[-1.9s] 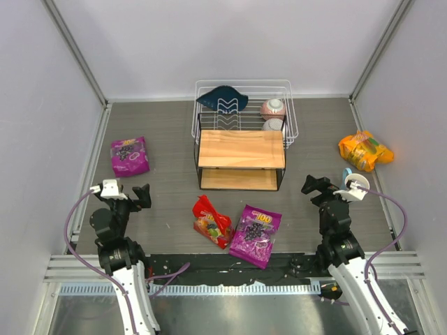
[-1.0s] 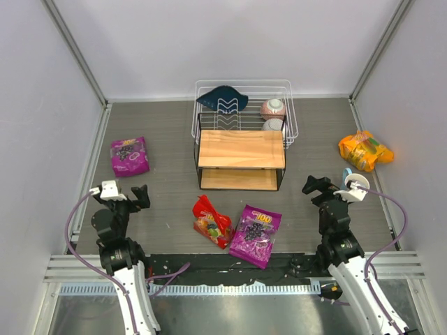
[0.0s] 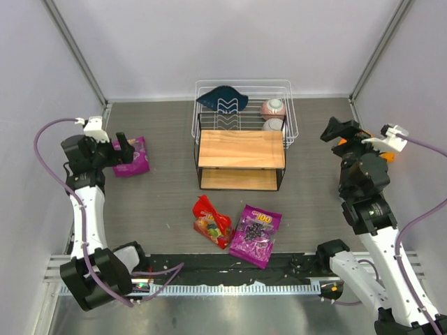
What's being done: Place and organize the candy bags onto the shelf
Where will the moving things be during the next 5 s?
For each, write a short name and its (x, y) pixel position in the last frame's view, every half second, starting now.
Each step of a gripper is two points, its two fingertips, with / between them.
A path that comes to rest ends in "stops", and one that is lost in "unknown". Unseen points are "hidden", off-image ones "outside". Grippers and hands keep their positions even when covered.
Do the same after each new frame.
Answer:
purple grape candy bag: (130, 157) (130, 157) (130, 157) (130, 157) (129, 156) (129, 157) (126, 91) (187, 103) (219, 128) (221, 135) (220, 139)
robot's left gripper: (109, 149)/(133, 148) (112, 147)/(134, 145) (105, 152)/(123, 144) (110, 160)/(125, 151) (120, 156)/(122, 155) (123, 153)/(124, 153) (116, 93)/(116, 93) (178, 84)/(179, 84) (213, 127)/(214, 127) (214, 132)/(214, 132) (215, 136)/(216, 136)
robot's right gripper: (332, 118)/(356, 132) (317, 118)/(342, 128) (311, 129)/(336, 137) (313, 132)/(338, 141) (313, 133)/(338, 142) (314, 135)/(338, 144) (314, 134)/(338, 143) (319, 136)/(344, 146) (322, 142)/(346, 152) (320, 143)/(343, 154) (320, 144)/(343, 155)

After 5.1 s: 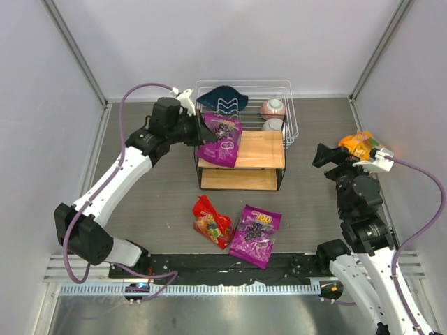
robot's left gripper: (215, 136)/(215, 136) (206, 127)/(223, 127) (198, 87)/(223, 95) (192, 110)/(215, 122) (185, 121)/(207, 135) (180, 121)/(203, 133) (182, 121)/(205, 134) (184, 122)/(207, 134) (185, 123)/(207, 135) stops
robot's right gripper: (320, 144)/(343, 155) (320, 144)/(343, 155) (313, 141)/(338, 151) (321, 120)/(347, 134) (314, 133)/(340, 140) (303, 171)/(324, 179) (300, 190)/(318, 202) (292, 191)/(309, 205) (262, 204)/(284, 213) (256, 214)/(277, 224) (255, 223)/(276, 233)

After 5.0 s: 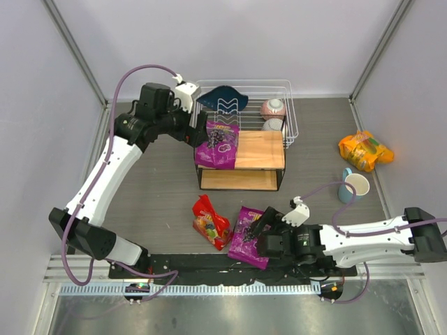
purple grape candy bag: (252, 237) (252, 237) (256, 213) (260, 186) (267, 152) (263, 147) (259, 143) (260, 143) (262, 146) stops
robot's left gripper: (187, 126)/(209, 138) (188, 126)/(209, 138) (188, 127)/(209, 139) (185, 127)/(206, 139) (177, 113)/(200, 127) stops
robot's right gripper: (254, 224)/(275, 234) (260, 233)/(267, 236) (258, 227)/(258, 227) (249, 218)/(249, 218) (271, 146)/(271, 146) (259, 130)/(259, 130) (266, 131)/(266, 131) (263, 128)/(273, 129) (270, 114)/(281, 114) (243, 130)/(256, 128) (227, 139)/(240, 138)

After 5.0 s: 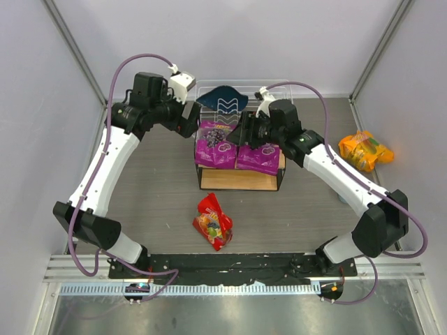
robot's left gripper: (176, 114)/(198, 128) (176, 116)/(198, 129) (176, 118)/(198, 131) (176, 118)/(197, 132) (175, 118)/(197, 132) (175, 118)/(197, 132) (176, 118)/(197, 132) (168, 116)/(191, 130) (160, 161)/(180, 173) (163, 171)/(182, 184) (163, 172)/(182, 185)
robot's right gripper: (227, 139)/(239, 138) (228, 141)/(233, 141) (232, 140)/(232, 140) (235, 138)/(235, 138) (239, 129)/(249, 129) (253, 135)/(266, 136) (250, 133)/(263, 132) (244, 141)/(259, 135) (229, 191)/(243, 182) (212, 219)/(228, 207) (212, 220)/(228, 209)

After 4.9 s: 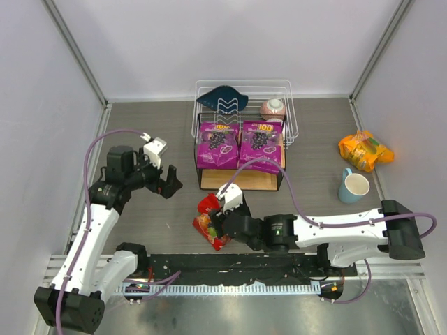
red fruit candy bag: (213, 222) (219, 229) (224, 237) (224, 246) (226, 240) (228, 235) stops
robot's left gripper: (163, 171)/(182, 184) (164, 173)/(183, 186) (164, 174)/(183, 186) (164, 174)/(183, 186) (165, 175)/(184, 187) (167, 176)/(184, 191) (182, 188)/(191, 206) (186, 196)/(197, 207) (197, 209)/(211, 220) (200, 212)/(214, 225) (200, 212)/(214, 224)
robot's right gripper: (212, 219)/(229, 208) (218, 223)/(226, 217) (231, 222)/(231, 222) (224, 256)/(225, 256) (233, 233)/(237, 228) (234, 207)/(249, 198) (235, 210)/(253, 206) (235, 214)/(254, 215) (239, 221)/(257, 224) (237, 228)/(254, 231) (235, 238)/(247, 242)

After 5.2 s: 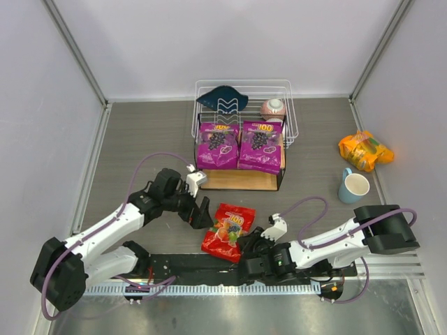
red fruit candy bag: (228, 232) (233, 227) (243, 213) (244, 201) (232, 195) (231, 190) (227, 185) (222, 181) (219, 180) stops
robot's left gripper: (200, 211)/(213, 224) (200, 206)/(213, 220) (196, 200)/(211, 214) (191, 194)/(207, 208) stops
robot's right gripper: (240, 239)/(243, 240) (244, 233)/(244, 233) (256, 220)/(256, 220) (255, 208)/(255, 208) (244, 201)/(244, 201) (243, 193)/(243, 193) (238, 188)/(238, 188) (235, 183)/(235, 183) (234, 180)/(234, 180) (231, 180)/(243, 176) (232, 181)/(250, 176)

